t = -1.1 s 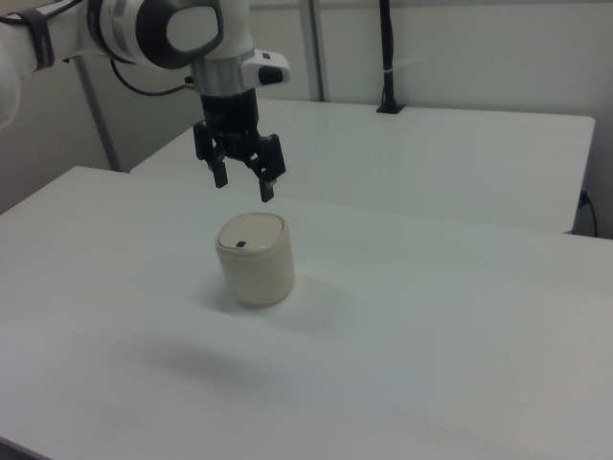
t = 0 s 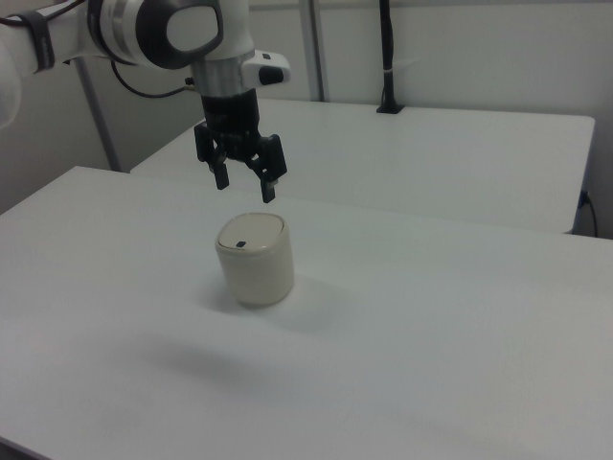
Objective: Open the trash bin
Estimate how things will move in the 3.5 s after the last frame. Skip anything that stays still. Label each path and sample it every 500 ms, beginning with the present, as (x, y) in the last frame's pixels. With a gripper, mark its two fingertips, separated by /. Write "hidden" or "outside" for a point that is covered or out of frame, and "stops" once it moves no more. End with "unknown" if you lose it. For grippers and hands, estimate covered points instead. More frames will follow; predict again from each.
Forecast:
small cream trash bin: (256, 259) (256, 259) (256, 259) (256, 259) (256, 259) (259, 255) (260, 250) (260, 245)
gripper: (269, 199)/(227, 188) (270, 199)/(230, 192) (257, 211)/(252, 211) (257, 229)/(257, 229) (252, 241)/(252, 241) (255, 236)/(254, 236) (261, 227)/(258, 227) (264, 198)/(226, 190)

